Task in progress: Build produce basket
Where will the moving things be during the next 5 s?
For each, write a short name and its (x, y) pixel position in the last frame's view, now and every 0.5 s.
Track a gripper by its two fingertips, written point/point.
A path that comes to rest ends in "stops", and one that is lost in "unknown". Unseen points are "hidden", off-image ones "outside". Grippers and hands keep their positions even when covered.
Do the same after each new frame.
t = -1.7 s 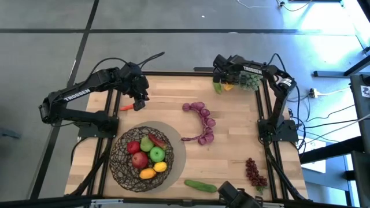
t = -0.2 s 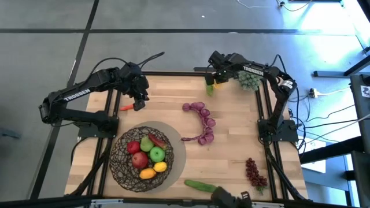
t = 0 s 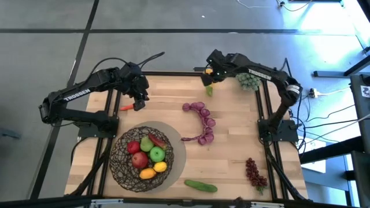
yellow star fruit: (209, 76) (179, 97) (157, 112) (150, 119) (147, 116) (146, 109) (146, 107) (147, 107) (141, 117) (122, 137) (120, 152)
robot's left gripper: (148, 95)/(149, 99) (147, 94)/(148, 98) (139, 94)/(139, 99) (131, 99)/(130, 104) (131, 102)/(128, 108) (140, 102)/(137, 107) (144, 103)/(143, 107) (144, 103)/(144, 103) (140, 112)/(140, 112) (119, 134)/(119, 134) (118, 145)/(118, 145)
robot's right gripper: (212, 80)/(212, 80) (184, 96)/(184, 96) (166, 114)/(166, 114) (156, 121)/(156, 121) (153, 120)/(153, 119) (152, 111)/(152, 111) (152, 110)/(152, 110) (152, 110)/(152, 108) (155, 111)/(155, 105) (166, 122)/(164, 116) (179, 119)/(178, 114)

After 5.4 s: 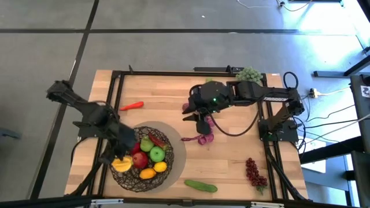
yellow star fruit: (123, 163) (129, 172) stops
robot's left gripper: (123, 159)/(123, 159) (128, 172)/(128, 172) (132, 173)/(132, 174) (133, 172)/(132, 176) (130, 173)/(129, 177) (145, 137)/(146, 140) (138, 109)/(142, 110) (135, 99)/(139, 100) (135, 96)/(138, 98) (138, 99)/(140, 101) (137, 99)/(138, 102)
robot's right gripper: (183, 120)/(183, 115) (188, 128)/(187, 123) (189, 130)/(188, 124) (189, 129)/(188, 124) (189, 129)/(188, 124) (200, 127)/(199, 122) (205, 117)/(205, 112) (203, 103)/(204, 99) (201, 90)/(203, 87) (199, 86)/(201, 83) (186, 92)/(186, 88)

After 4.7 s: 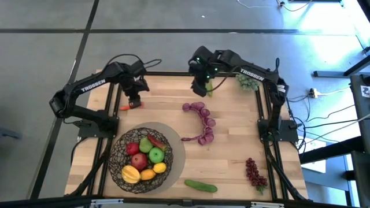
bright red chili pepper: (132, 106) (132, 106) (132, 106) (132, 106) (132, 106) (132, 106) (132, 106) (132, 107) (134, 104) (138, 106) (142, 120)
robot's left gripper: (138, 99)/(139, 102) (137, 99)/(138, 102) (137, 99)/(137, 102) (138, 99)/(140, 103) (139, 101)/(141, 108) (136, 100)/(140, 107) (137, 102)/(141, 109) (137, 103)/(139, 108) (139, 104)/(140, 106) (144, 99)/(145, 101) (147, 117)/(147, 119)
robot's right gripper: (191, 88)/(192, 85) (185, 92)/(185, 88) (185, 91)/(185, 88) (185, 92)/(185, 88) (185, 92)/(185, 88) (185, 92)/(185, 88) (185, 92)/(185, 88) (185, 92)/(185, 88) (185, 92)/(185, 88) (185, 92)/(185, 88) (186, 100)/(185, 96)

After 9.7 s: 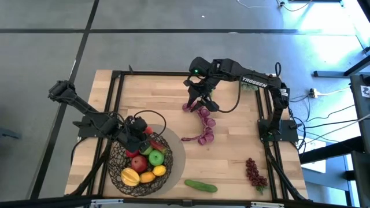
robot's left gripper: (148, 131)/(151, 135) (148, 129)/(151, 136) (148, 127)/(150, 134) (147, 117)/(149, 123) (150, 108)/(153, 114) (156, 107)/(158, 114) (163, 107)/(164, 114) (178, 106)/(176, 114) (182, 105)/(180, 113) stops
robot's right gripper: (191, 112)/(187, 108) (191, 112)/(187, 108) (190, 112)/(187, 108) (190, 112)/(187, 108) (187, 114)/(185, 110) (204, 112)/(203, 107) (225, 116)/(225, 112) (232, 125)/(233, 121) (255, 151)/(258, 148) (250, 161)/(254, 160) (255, 168)/(259, 167)

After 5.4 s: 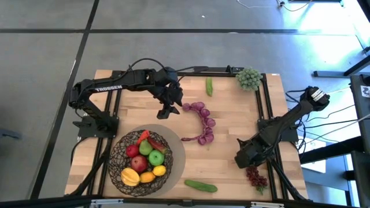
bunch of red grapes: (255, 175) (254, 176) (254, 176) (252, 176) (233, 167) (224, 148) (208, 124) (190, 123) (177, 120) (173, 117) (170, 114)
robot's left gripper: (182, 106)/(180, 113) (182, 106)/(180, 113) (182, 106)/(180, 113) (182, 106)/(180, 113) (180, 106)/(178, 113) (172, 106)/(170, 113) (166, 104)/(164, 111) (156, 100)/(156, 107) (153, 99)/(153, 107) (156, 105)/(154, 113) (163, 107)/(160, 116)
robot's right gripper: (251, 168)/(255, 167) (252, 171)/(256, 169) (250, 170)/(252, 169) (247, 169)/(247, 169) (230, 162)/(230, 162) (226, 144)/(226, 144) (212, 118)/(212, 118) (191, 115)/(191, 115) (175, 115)/(175, 115) (169, 107)/(169, 107) (168, 107)/(168, 107)

